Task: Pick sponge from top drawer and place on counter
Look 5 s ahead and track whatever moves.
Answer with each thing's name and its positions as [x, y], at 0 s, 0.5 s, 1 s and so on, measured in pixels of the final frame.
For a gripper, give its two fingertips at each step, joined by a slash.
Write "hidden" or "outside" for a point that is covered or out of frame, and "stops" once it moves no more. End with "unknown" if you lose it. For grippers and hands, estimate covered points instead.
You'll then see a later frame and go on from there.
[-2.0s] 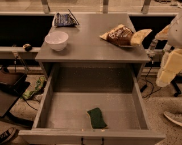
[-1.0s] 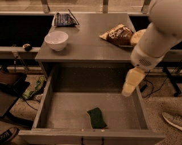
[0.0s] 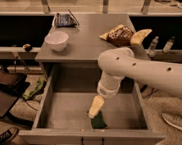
green and yellow sponge: [97, 119] [97, 119] [97, 119] [97, 119] [97, 119] [99, 118] [104, 118] [102, 118] [104, 110] [107, 96] [108, 74]
robot gripper: [91, 116]/[109, 90] [88, 116]/[110, 94] [84, 116]/[111, 98] [86, 120]/[113, 105] [88, 124]/[114, 111] [91, 126]/[114, 116] [98, 123]/[112, 116] [98, 123]/[108, 115] [99, 116]/[108, 108] [102, 103]/[111, 93] [102, 81]/[111, 71]

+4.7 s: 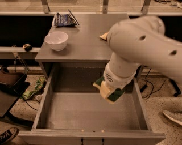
green and yellow sponge: [109, 89] [107, 66] [105, 55] [103, 48] [97, 37] [87, 19] [84, 15] [85, 20] [86, 22] [85, 23] [83, 27]
robot gripper: [103, 97]/[113, 86] [101, 74]/[111, 63] [99, 63]/[109, 52] [97, 56]/[107, 46] [92, 42]/[101, 34] [83, 25]/[91, 17] [80, 21]/[88, 14] [81, 25]/[89, 18] [81, 27]/[90, 20] [80, 27]/[90, 20] [77, 27]/[93, 21]

